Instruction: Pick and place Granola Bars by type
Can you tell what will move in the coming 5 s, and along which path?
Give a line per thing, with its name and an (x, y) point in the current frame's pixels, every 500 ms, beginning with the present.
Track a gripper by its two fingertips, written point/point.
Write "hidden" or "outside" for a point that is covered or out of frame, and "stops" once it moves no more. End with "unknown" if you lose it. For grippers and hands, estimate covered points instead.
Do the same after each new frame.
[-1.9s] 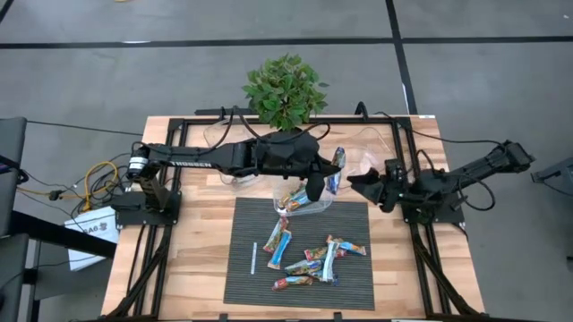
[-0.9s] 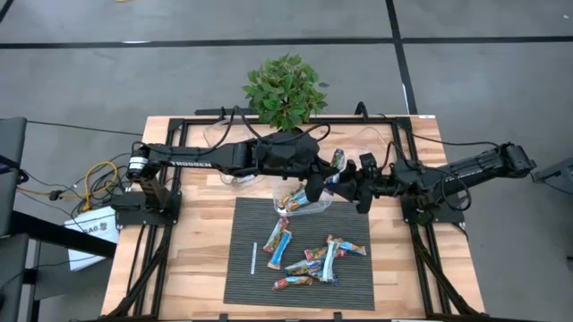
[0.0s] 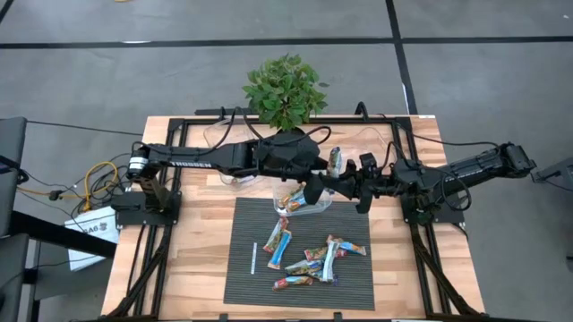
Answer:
blue granola bar: (333, 170) (331, 172) (343, 162) (355, 153) (366, 149) (372, 149) (369, 154) (366, 158) (363, 162) stops
robot's left gripper: (334, 166)/(339, 179) (319, 157)/(326, 172) (311, 162)/(318, 177) (307, 165)/(314, 180) (304, 163)/(312, 178) stops
robot's right gripper: (324, 183)/(324, 182) (323, 184)/(323, 183) (332, 171)/(332, 170) (350, 163)/(351, 162) (362, 160)/(364, 159) (368, 159)/(370, 158) (368, 162)/(371, 160) (367, 163)/(371, 161) (359, 162)/(363, 160) (348, 161)/(350, 159) (358, 171)/(357, 167)

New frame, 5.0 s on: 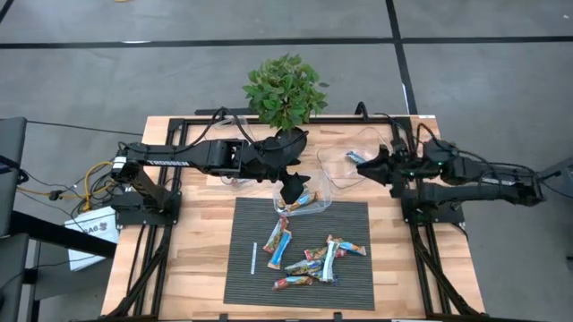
robot's left gripper: (300, 162)/(309, 177) (300, 162)/(309, 177) (296, 165)/(305, 180) (294, 166)/(302, 181) (293, 179)/(299, 196) (276, 194)/(280, 213) (257, 209)/(258, 225) (246, 213)/(244, 230) (236, 221)/(228, 237) (232, 219)/(225, 235) (227, 219)/(220, 235)
robot's right gripper: (358, 171)/(357, 167) (368, 183)/(365, 178) (375, 192)/(371, 188) (356, 211)/(353, 207) (332, 231)/(332, 225) (327, 241)/(327, 234) (322, 260)/(320, 254) (309, 273)/(307, 262) (310, 268)/(310, 256) stops

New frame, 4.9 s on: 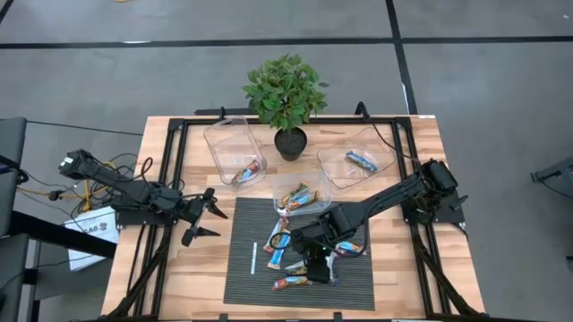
robot's right gripper: (311, 270)/(311, 259) (310, 270)/(311, 259) (300, 274)/(299, 263) (307, 266)/(305, 254) (311, 269)/(308, 258) (299, 269)/(297, 258) (296, 263)/(294, 251) (298, 262)/(296, 250) (297, 263)/(296, 253) (297, 259)/(297, 258) (298, 260)/(298, 259)

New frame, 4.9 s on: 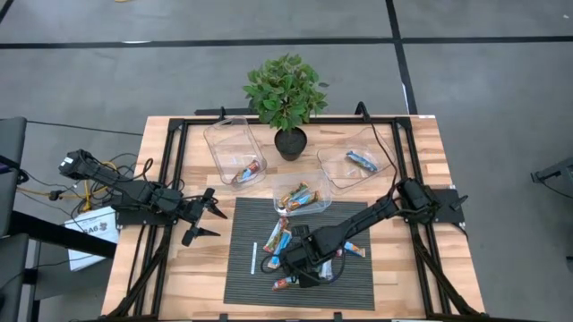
dark blue granola bar: hidden hidden (314, 257) (330, 223) (344, 191) (348, 178) (353, 165) (352, 166) stops
robot's right gripper: (298, 260)/(297, 258) (298, 262)/(298, 261) (305, 251)/(305, 250) (324, 225)/(324, 225) (334, 192)/(335, 191) (342, 151)/(342, 151) (343, 148)/(343, 148) (346, 157)/(346, 156) (348, 162)/(348, 161) (347, 163)/(350, 160) (338, 157)/(340, 155)

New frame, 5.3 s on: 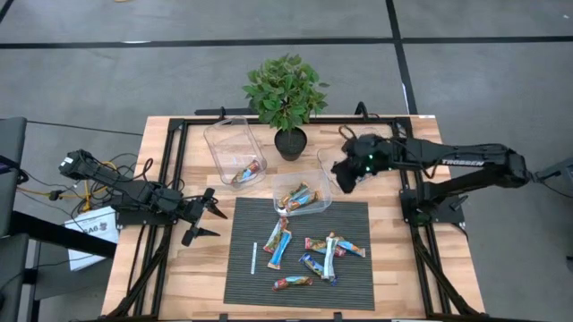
dark blue granola bar: (318, 267) (318, 267) hidden hidden hidden hidden hidden hidden hidden (314, 266) (320, 245)
robot's right gripper: (331, 172)/(333, 169) (330, 215)/(331, 209) (322, 250)/(323, 241) (316, 265)/(317, 256) (317, 272)/(319, 263) (316, 275)/(318, 266) (316, 277)/(317, 269) (317, 274)/(317, 273) (316, 278)/(316, 277) (312, 271)/(312, 270) (318, 252)/(318, 252)

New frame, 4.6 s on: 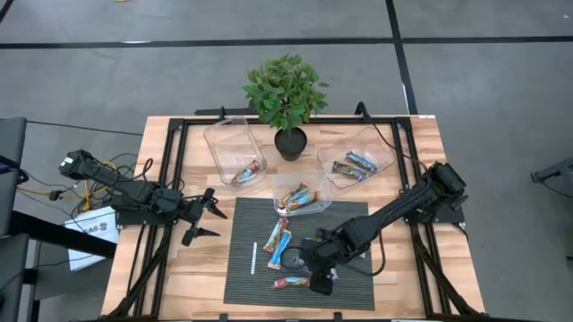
dark blue granola bar: (314, 266) (321, 239) (328, 213) (335, 187) (342, 167) (343, 164) (342, 167) (341, 170) stops
robot's right gripper: (311, 269)/(311, 268) (320, 246)/(320, 246) (329, 221)/(329, 221) (337, 190)/(337, 190) (343, 167)/(343, 167) (344, 162)/(344, 162) (344, 165)/(344, 165) (344, 171)/(344, 171) (342, 174)/(342, 172) (341, 173)/(342, 169) (338, 166)/(340, 163)

